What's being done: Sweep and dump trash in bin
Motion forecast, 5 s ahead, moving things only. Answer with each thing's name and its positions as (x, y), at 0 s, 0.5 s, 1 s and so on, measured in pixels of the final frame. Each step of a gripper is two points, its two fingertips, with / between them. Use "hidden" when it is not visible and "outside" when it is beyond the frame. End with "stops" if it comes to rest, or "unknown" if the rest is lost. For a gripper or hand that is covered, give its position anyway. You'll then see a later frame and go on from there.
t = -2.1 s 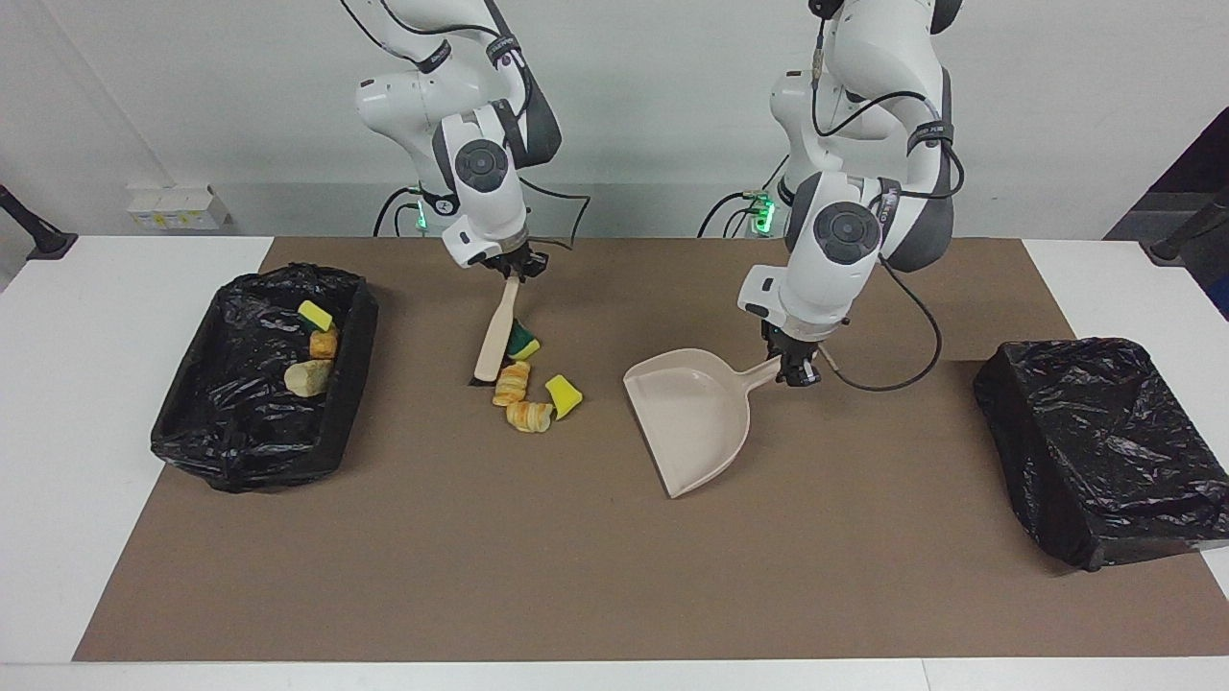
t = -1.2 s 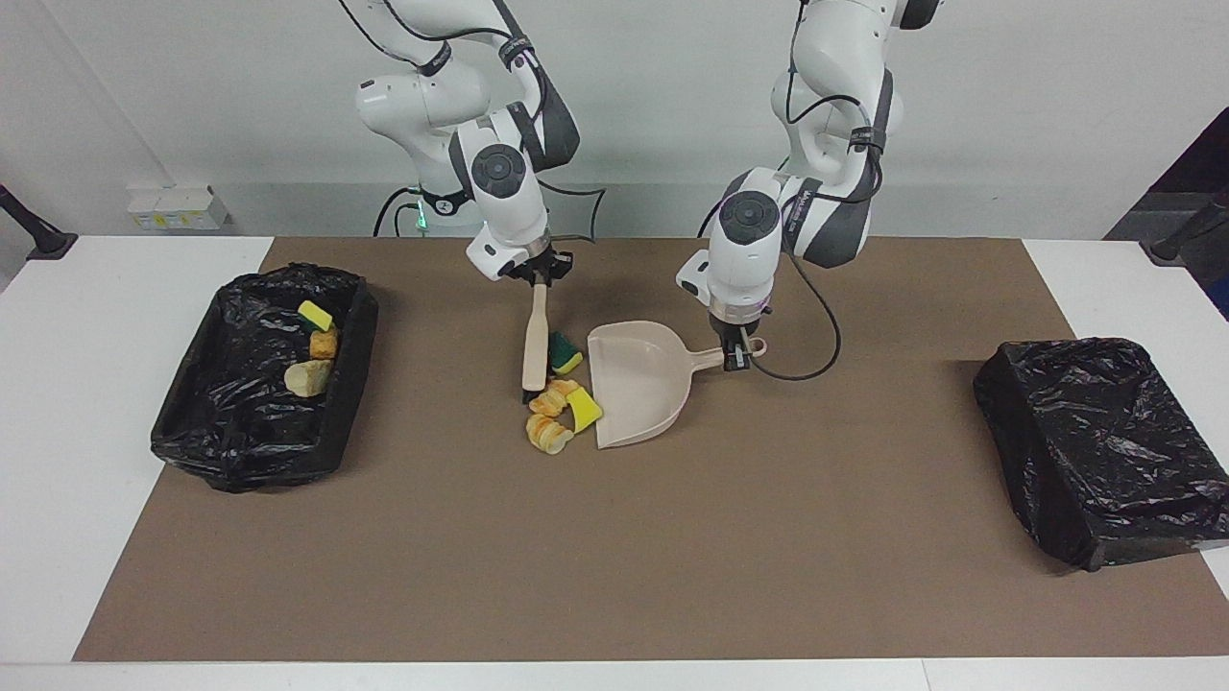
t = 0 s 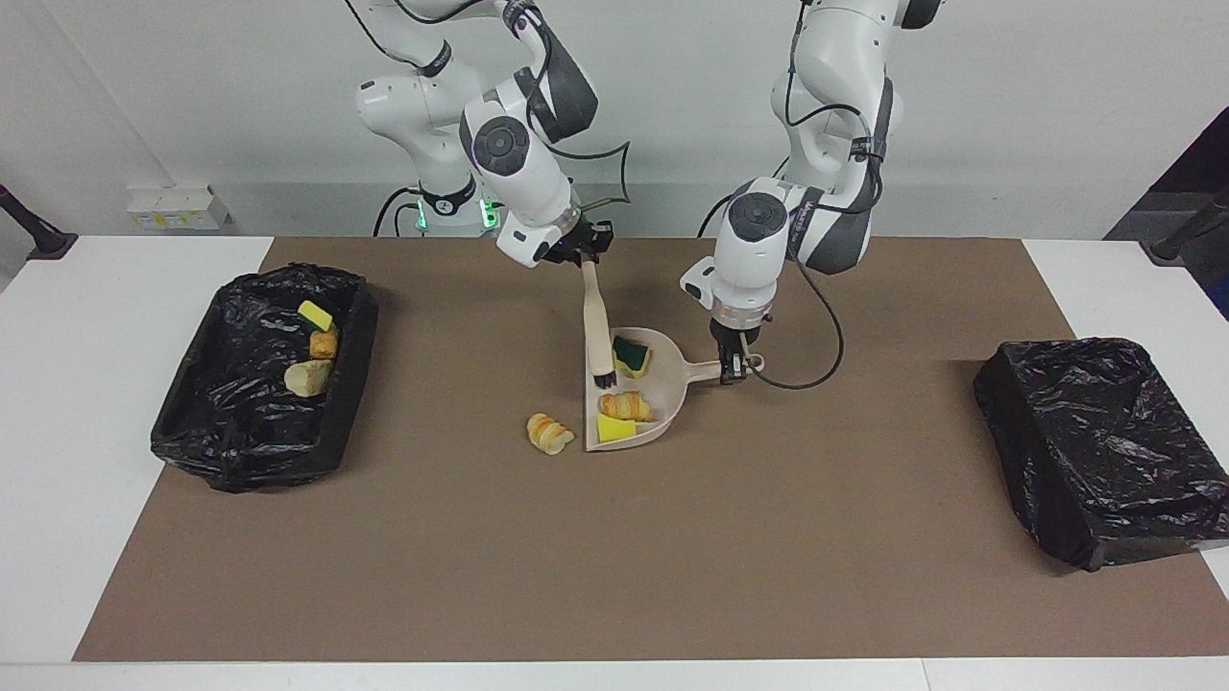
beige hand brush: (595, 322) (543, 351) (506, 387) (561, 380) (611, 350) (562, 311) (542, 292) (556, 292) (566, 295) (575, 298) (606, 305)
beige dustpan: (639, 386) (645, 392) (647, 397) (645, 395) (645, 395) (652, 401) (666, 404) (681, 403) (682, 399) (729, 397) (831, 390)
green and yellow sponge: (630, 355) (633, 362) (633, 366) (630, 364) (637, 361) (640, 367) (653, 369) (668, 367) (668, 363) (712, 357) (803, 345)
yellow sponge piece: (616, 428) (629, 438) (639, 445) (638, 443) (648, 432) (649, 441) (660, 445) (672, 443) (670, 438) (723, 440) (837, 435)
toy croissant: (624, 407) (637, 412) (645, 416) (647, 414) (670, 407) (675, 415) (687, 418) (700, 418) (699, 415) (749, 414) (855, 404)
pale toy croissant: (549, 434) (550, 434) (556, 433) (608, 420) (647, 392) (644, 398) (652, 399) (664, 397) (663, 392) (708, 389) (807, 382)
robot's left gripper: (724, 369)/(727, 384) (729, 372)/(734, 387) (731, 362)/(737, 377) (727, 360)/(734, 375) (729, 360)/(735, 375) (735, 367)/(741, 382) (762, 381)/(767, 396) (772, 383)/(777, 399) (771, 382)/(776, 398) (820, 375)/(827, 392) (929, 355)/(940, 373)
robot's right gripper: (580, 264)/(594, 260) (511, 284)/(525, 280) (468, 341)/(481, 336) (528, 335)/(540, 329) (582, 305)/(594, 299) (550, 257)/(564, 253) (509, 222)/(524, 220) (546, 234)/(560, 233) (555, 238)/(568, 237) (555, 239)/(568, 237) (604, 251)/(616, 251)

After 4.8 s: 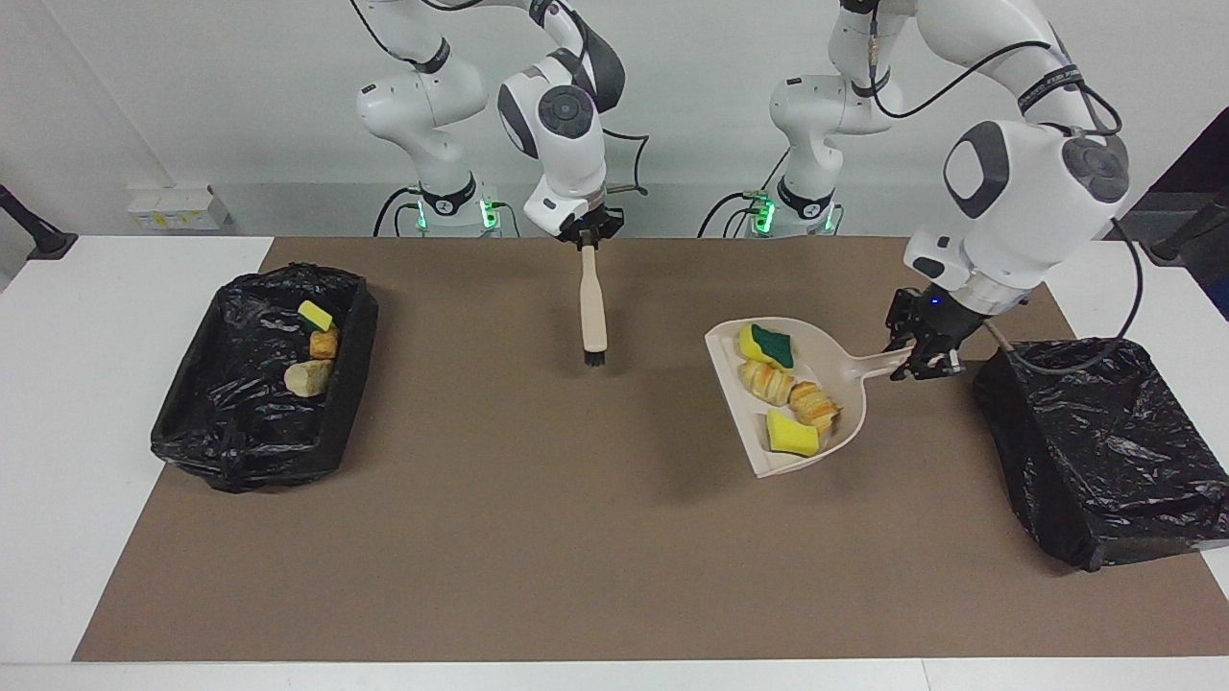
beige hand brush: (592, 303) (636, 309) stops
beige dustpan: (789, 390) (916, 390) (1033, 378) (1113, 383) (1158, 397) (1189, 390) (1182, 381) (1118, 391) (997, 426) (879, 470) (800, 482)
green and yellow sponge: (764, 345) (882, 345) (990, 339) (1064, 346) (1086, 372) (1074, 387) (1056, 393) hidden (1048, 395) stops
yellow sponge piece: (791, 436) (930, 434) (1046, 421) (1120, 426) (1127, 455) (1098, 474) stops
toy croissant: (812, 405) (942, 403) (1058, 389) (1137, 395) (1149, 424) (1123, 447) (1123, 459) stops
pale toy croissant: (766, 382) (890, 382) (1000, 373) (1076, 381) (1093, 409) (1075, 431) (1066, 436) hidden (1062, 438) stops
robot's left gripper: (890, 359)/(900, 377) (1015, 350)/(1029, 368) (1139, 320)/(1157, 336) (1225, 331)/outside outside outside outside outside (1106, 368)/(1121, 387) (946, 392)/(965, 406) (816, 388)/(836, 393)
robot's right gripper: (582, 247)/(596, 246) (630, 258)/(642, 257) (631, 260)/(644, 259) (630, 263)/(642, 262) (628, 264)/(641, 263) (626, 266)/(639, 265) (618, 268)/(651, 264) (580, 304)/(628, 289) (493, 330)/(549, 320) (389, 303)/(454, 302) (337, 268)/(406, 272)

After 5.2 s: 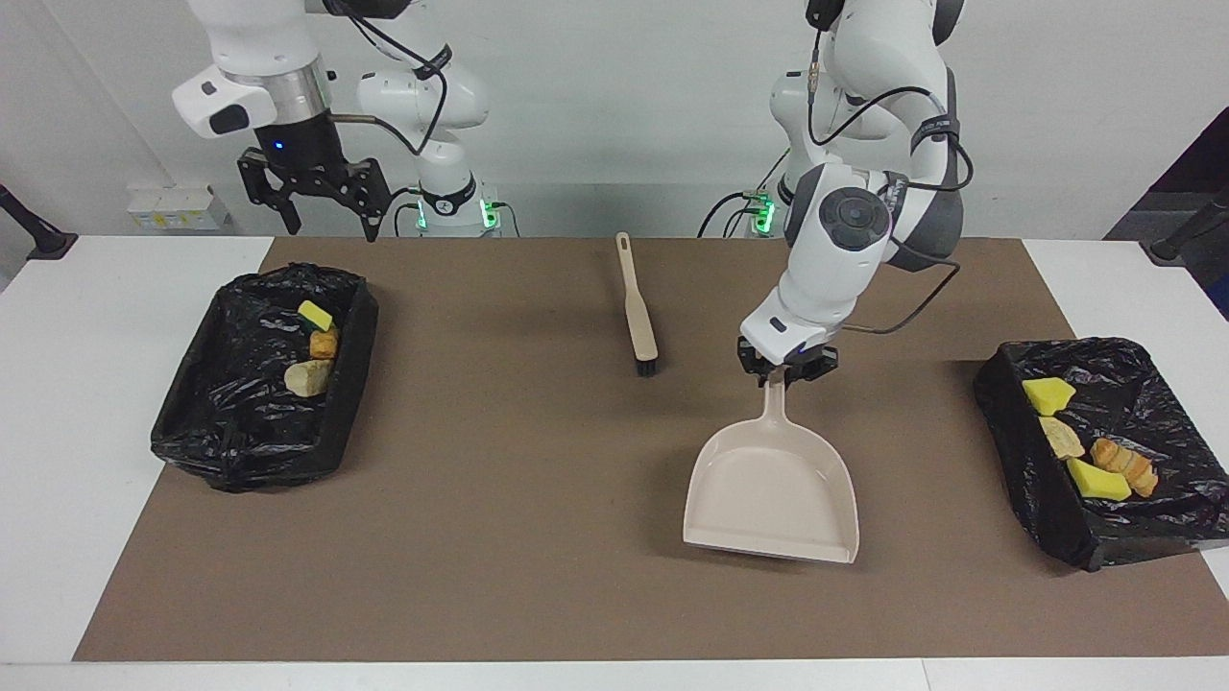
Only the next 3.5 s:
beige dustpan: (772, 484) (699, 485) (665, 481) stops
robot's left gripper: (766, 384)/(786, 387) (687, 394)/(706, 396) (656, 396)/(674, 397) (663, 369)/(714, 365) (771, 381)/(827, 375) (905, 352)/(965, 355) (940, 277)/(1006, 282) (946, 254)/(1011, 259)
robot's right gripper: (301, 233)/(372, 240) (241, 203)/(312, 212) (257, 223)/(326, 229) (263, 228)/(331, 233) (270, 229)/(338, 232) (278, 221)/(345, 224) stops

